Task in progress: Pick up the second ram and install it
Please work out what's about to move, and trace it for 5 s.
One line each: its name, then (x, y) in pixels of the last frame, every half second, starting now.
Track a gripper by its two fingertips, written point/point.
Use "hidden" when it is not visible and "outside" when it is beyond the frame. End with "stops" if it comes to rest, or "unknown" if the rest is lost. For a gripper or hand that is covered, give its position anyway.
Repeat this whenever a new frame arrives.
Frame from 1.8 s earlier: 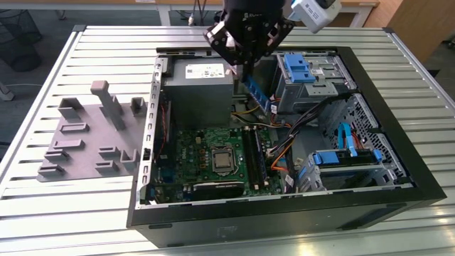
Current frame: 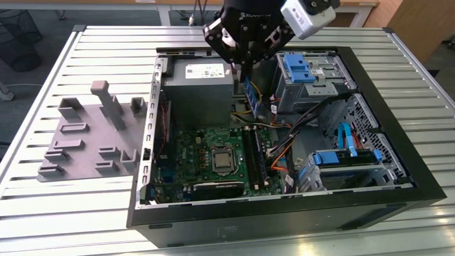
gripper: (246, 84)/(244, 84) (246, 84)/(244, 84) (246, 84)/(244, 84) (246, 84)/(244, 84) (246, 84)/(244, 84) (247, 86)/(245, 86) (247, 88)/(245, 88) (248, 89)/(245, 89) (248, 89)/(245, 89) (248, 91)/(246, 91) (250, 93)/(248, 93)

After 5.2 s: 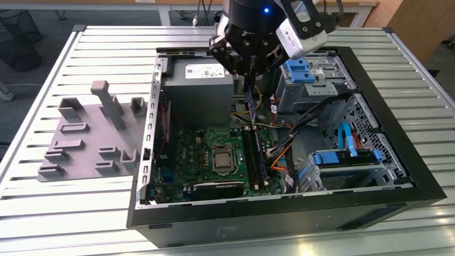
blue RAM stick: (251, 105) (252, 106) (252, 107) (253, 109) (254, 110) (254, 112) (255, 114) (255, 116) (255, 117) stops
gripper: (250, 93)/(248, 93) (252, 94)/(250, 94) (253, 96)/(251, 96) (253, 97)/(251, 97) (253, 99)/(251, 99) (253, 101)/(251, 101) (252, 103)/(250, 103) (253, 104)/(251, 104) stops

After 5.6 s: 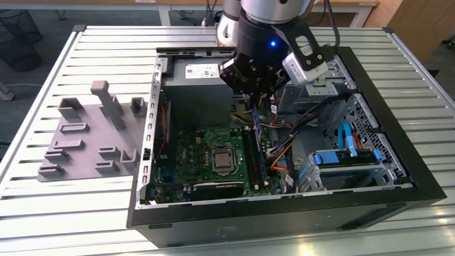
blue RAM stick: (256, 121) (256, 122) (256, 123) (256, 125) (256, 126) (257, 128) (257, 129) (257, 130) stops
gripper: (254, 109)/(252, 109) (254, 110)/(252, 110) (254, 112)/(252, 112) (254, 113)/(252, 113) (254, 115)/(252, 115) (254, 116)/(253, 117) (255, 118)/(253, 118) (255, 118)/(253, 118) (255, 119)/(253, 119) stops

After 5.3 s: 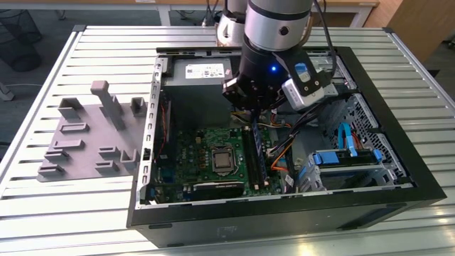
blue RAM stick: (257, 134) (257, 135) (257, 136) (257, 137) (257, 139) (257, 140) (257, 141) (257, 141) stops
gripper: (255, 123)/(253, 123) (255, 124)/(253, 124) (255, 125)/(253, 125) (255, 127)/(253, 127) (254, 128)/(252, 128) (254, 129)/(252, 129) (254, 130)/(252, 130) (254, 130)/(252, 130) stops

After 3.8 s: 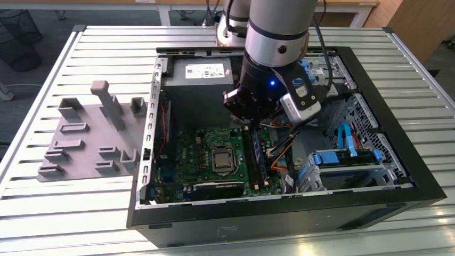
blue RAM stick: (257, 142) (256, 143) (256, 144) (256, 145) (256, 147) (256, 148) (256, 148) (256, 150) (255, 151) stops
gripper: (254, 131)/(252, 131) (254, 132)/(252, 132) (254, 133)/(252, 133) (254, 135)/(252, 135) (254, 137)/(252, 137) (254, 138)/(252, 138) (254, 138)/(252, 138) (253, 140)/(252, 140) (253, 141)/(251, 141) stops

